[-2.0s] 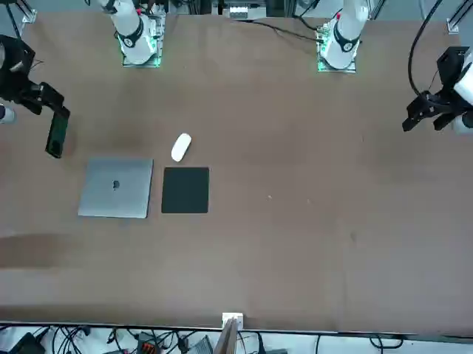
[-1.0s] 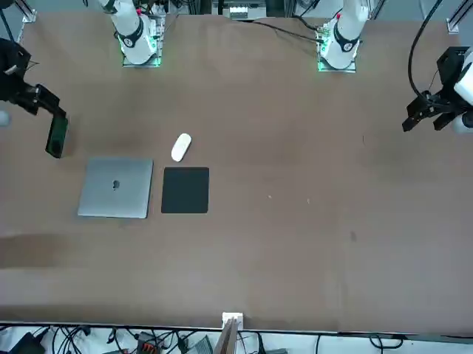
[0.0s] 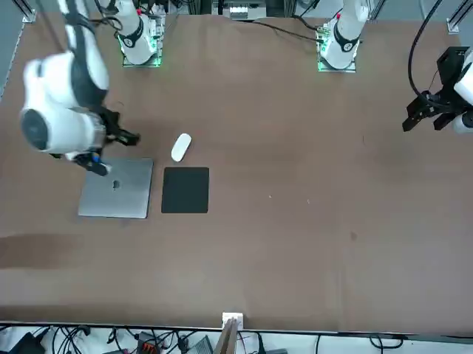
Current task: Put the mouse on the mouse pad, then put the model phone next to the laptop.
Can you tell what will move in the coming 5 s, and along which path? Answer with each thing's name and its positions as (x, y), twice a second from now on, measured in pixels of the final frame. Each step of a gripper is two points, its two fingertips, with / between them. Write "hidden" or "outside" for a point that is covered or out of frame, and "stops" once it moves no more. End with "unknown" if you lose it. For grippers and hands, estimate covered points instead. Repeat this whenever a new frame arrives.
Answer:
left gripper: (138, 140)/(126, 142) (169, 154)/(158, 148) (183, 147)/(171, 140) (184, 148)/(172, 141) (184, 152)/(172, 144) (185, 154)/(173, 146) stops

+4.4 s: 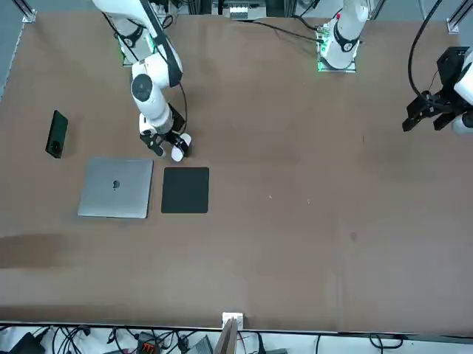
white computer mouse: (181, 148) (181, 148) (181, 148) (182, 149) (183, 154) (182, 165) (183, 178) (184, 191) (184, 198) stops
left gripper: (188, 155)/(174, 147) (188, 155)/(175, 147) (188, 155)/(175, 147) (190, 156)/(176, 148) (191, 160)/(178, 153) (191, 167)/(176, 163) (191, 178)/(176, 176) (191, 190)/(176, 188) (167, 192)/(153, 189) (118, 184)/(107, 178) (85, 167)/(77, 161)

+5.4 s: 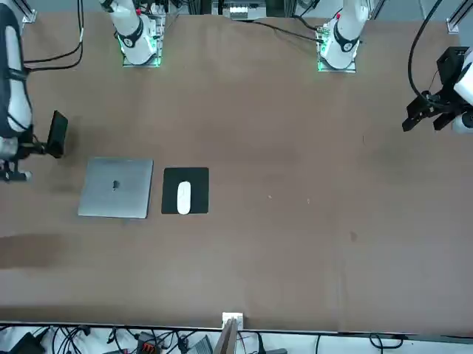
dark green model phone: (57, 134) (57, 134) (57, 134) (57, 134) (58, 141) (59, 155) (62, 168) (70, 176) (69, 178) stops
left gripper: (61, 154)/(55, 148) (61, 136)/(55, 130) (64, 129)/(57, 122) (67, 133)/(60, 126) (67, 142)/(62, 135) (67, 154)/(63, 147) (69, 167)/(66, 161) (77, 176)/(73, 172) (77, 178)/(73, 175) (79, 178)/(75, 175) (75, 180)/(71, 176)

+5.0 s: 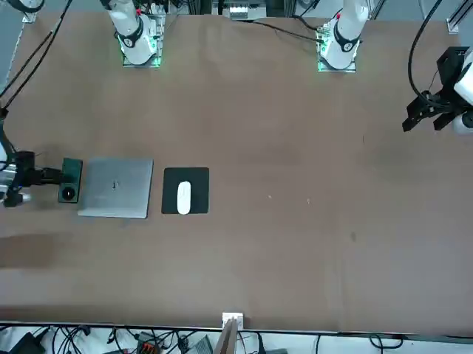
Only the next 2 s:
left gripper: (75, 180)/(71, 176) (35, 169)/(16, 176) (49, 158)/(27, 163) (63, 148)/(38, 150) (77, 137)/(49, 138)

